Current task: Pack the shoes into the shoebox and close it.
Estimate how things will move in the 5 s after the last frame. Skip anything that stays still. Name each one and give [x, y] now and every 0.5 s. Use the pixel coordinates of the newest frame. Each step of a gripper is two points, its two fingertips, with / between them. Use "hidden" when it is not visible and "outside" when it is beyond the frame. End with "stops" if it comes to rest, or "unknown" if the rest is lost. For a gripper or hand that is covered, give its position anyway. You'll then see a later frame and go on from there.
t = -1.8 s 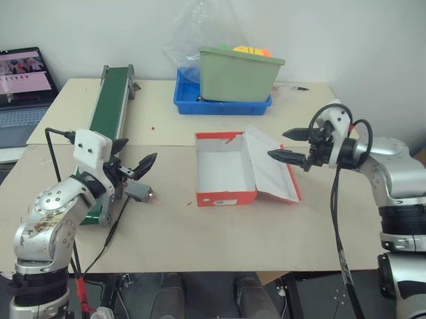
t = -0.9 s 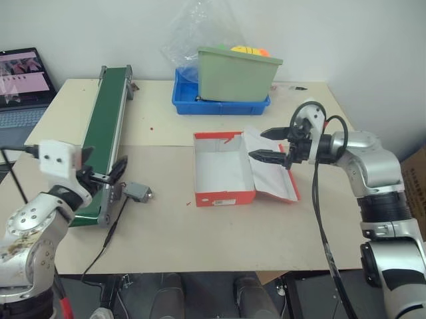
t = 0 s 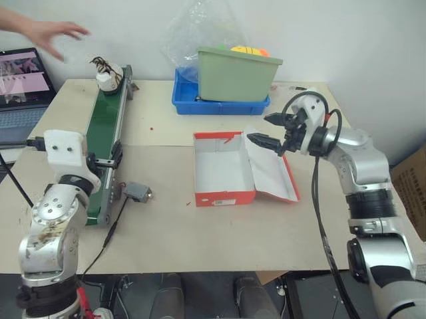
white and brown sneaker: [109, 78] [104, 94] [100, 113] [99, 129] [99, 143] [150, 111] [226, 58] [233, 71] [240, 85] [245, 88] [238, 101]
left gripper: [81, 138]/[119, 140] [80, 132]/[117, 132] [62, 146]/[97, 148] [63, 151]/[92, 154] [76, 148]/[98, 153] [128, 117]/[148, 123] [198, 74]/[220, 79] [207, 87]/[227, 92] [216, 100]/[234, 106] [219, 103]/[238, 109] [167, 104]/[196, 113]
right gripper: [247, 136]/[264, 118] [243, 146]/[260, 130] [234, 150]/[248, 132] [232, 150]/[245, 131] [234, 147]/[248, 128] [241, 118]/[252, 113] [247, 82]/[255, 94] [253, 76]/[261, 90] [259, 71]/[266, 86] [254, 73]/[262, 85] [245, 87]/[252, 94]

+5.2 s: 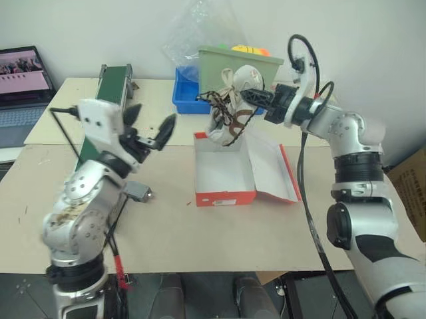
white and brown sneaker: [234, 106] [240, 141] [245, 166] [238, 172] stops
white and brown sneaker: hidden hidden hidden hidden hidden hidden hidden hidden [88, 52] [96, 72] [104, 92]
red shoebox with hinged lid: [241, 167] [241, 167] [250, 165] [246, 169] stops
left gripper: [140, 104]/[175, 114] [123, 110]/[158, 119] [126, 120]/[162, 128] [121, 123]/[159, 130] [100, 124]/[139, 130] [79, 133]/[119, 138] [60, 143]/[102, 146] [51, 146]/[93, 150] [49, 145]/[91, 149] [41, 144]/[80, 146] [32, 142]/[69, 142]
right gripper: [241, 93]/[248, 98] [243, 129]/[249, 127] [245, 157]/[252, 150] [234, 147]/[244, 137] [232, 116]/[247, 98] [225, 136]/[237, 114] [219, 144]/[228, 122] [218, 145]/[228, 123] [216, 146]/[226, 124] [203, 146]/[213, 122] [190, 146]/[201, 119]

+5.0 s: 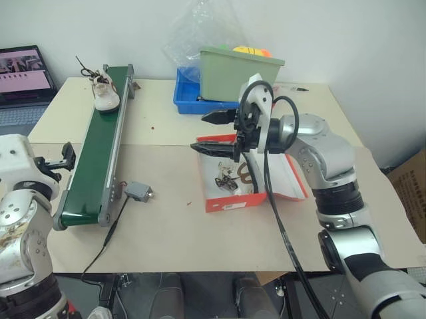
white and brown sneaker: [104, 92] [97, 115] [92, 138] [93, 144] [125, 101] [184, 76] [174, 43] [198, 39] [218, 40] [212, 47] [237, 84]
left gripper: [32, 142]/[69, 142] [51, 141]/[80, 142] [68, 136]/[86, 137] [76, 129]/[91, 130] [105, 92]/[120, 93] [162, 72]/[178, 74] [150, 38]/[167, 36] [174, 34]/[190, 31] [195, 31]/[210, 28] [191, 40]/[207, 38] [85, 102]/[106, 96]
right gripper: [190, 146]/[201, 119] [192, 146]/[203, 120] [194, 147]/[205, 120] [195, 143]/[207, 118] [202, 116]/[214, 102] [229, 50]/[239, 69] [224, 47]/[234, 68] [221, 44]/[230, 64] [220, 58]/[229, 73] [220, 68]/[228, 78] [246, 99]/[253, 102]

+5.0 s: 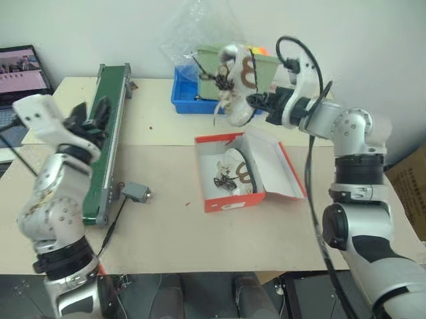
white and brown sneaker: [237, 173] [237, 173] [237, 173] [237, 175] [238, 177] [238, 181] [241, 178] [254, 160] [260, 164] [260, 165] [249, 165]
white and brown sneaker: [237, 84] [234, 141] [228, 157] [222, 166] [217, 169] [208, 179] [218, 173] [231, 158] [240, 160] [241, 157] [230, 146]
red shoebox with hinged lid: [246, 170] [246, 170] [246, 170] [245, 171] [246, 173] [244, 178] [248, 175] [258, 156] [263, 162] [266, 164] [257, 166]
left gripper: [85, 102]/[106, 96] [95, 108]/[119, 103] [102, 110]/[124, 106] [112, 120]/[132, 116] [114, 128]/[135, 122] [102, 126]/[124, 122] [95, 126]/[120, 122] [100, 123]/[124, 119] stops
right gripper: [246, 99]/[253, 102] [243, 147]/[250, 144] [237, 161]/[244, 158] [233, 173]/[242, 168] [229, 173]/[239, 169] [216, 184]/[227, 179] [228, 177]/[238, 173] [242, 165]/[250, 160] [248, 169]/[256, 163] [247, 166]/[254, 165] [234, 158]/[241, 164]

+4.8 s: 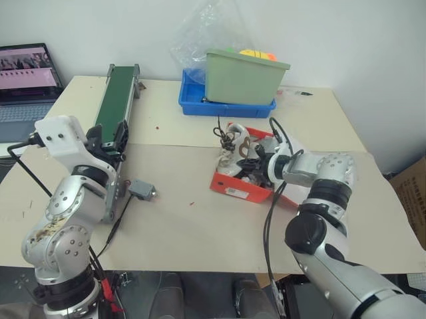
white and brown sneaker: [252, 163] [245, 166] [248, 165] [263, 159] [272, 159] [274, 159] [272, 159] [269, 158] [267, 158] hidden hidden
white and brown sneaker: [234, 150] [224, 139] [236, 155] [248, 152] [254, 161] [258, 163] [255, 162] [253, 161] [251, 161] hidden hidden
red shoebox with hinged lid: [260, 165] [254, 167] [256, 166] [268, 158] [273, 159] [276, 161] [272, 160] [269, 159] [267, 158] [264, 158] [261, 159]
left gripper: [100, 124]/[124, 120] [104, 123]/[128, 120] [106, 124]/[130, 120] [106, 124]/[130, 120] [106, 125]/[130, 121] [119, 118]/[144, 116] [144, 129]/[165, 134] [169, 139]/[187, 151] [189, 147]/[204, 164] [193, 150]/[207, 167] [197, 152]/[211, 171]
right gripper: [236, 163]/[243, 169] [230, 152]/[237, 157] [244, 166]/[251, 165] [252, 160]/[259, 156] [263, 169]/[269, 160] [254, 118]/[273, 110] [273, 141]/[287, 135] [292, 163]/[301, 160] [306, 179]/[312, 178] [288, 172]/[294, 170] [271, 164]/[275, 163]

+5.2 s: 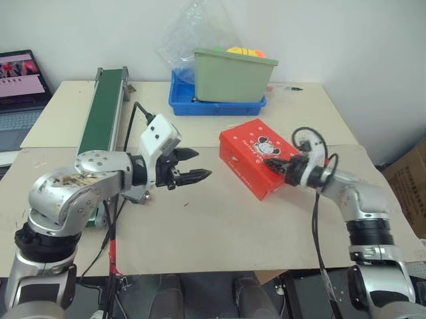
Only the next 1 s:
right gripper: [264, 161]/[268, 159] [248, 155]/[252, 153] [232, 144]/[236, 142]

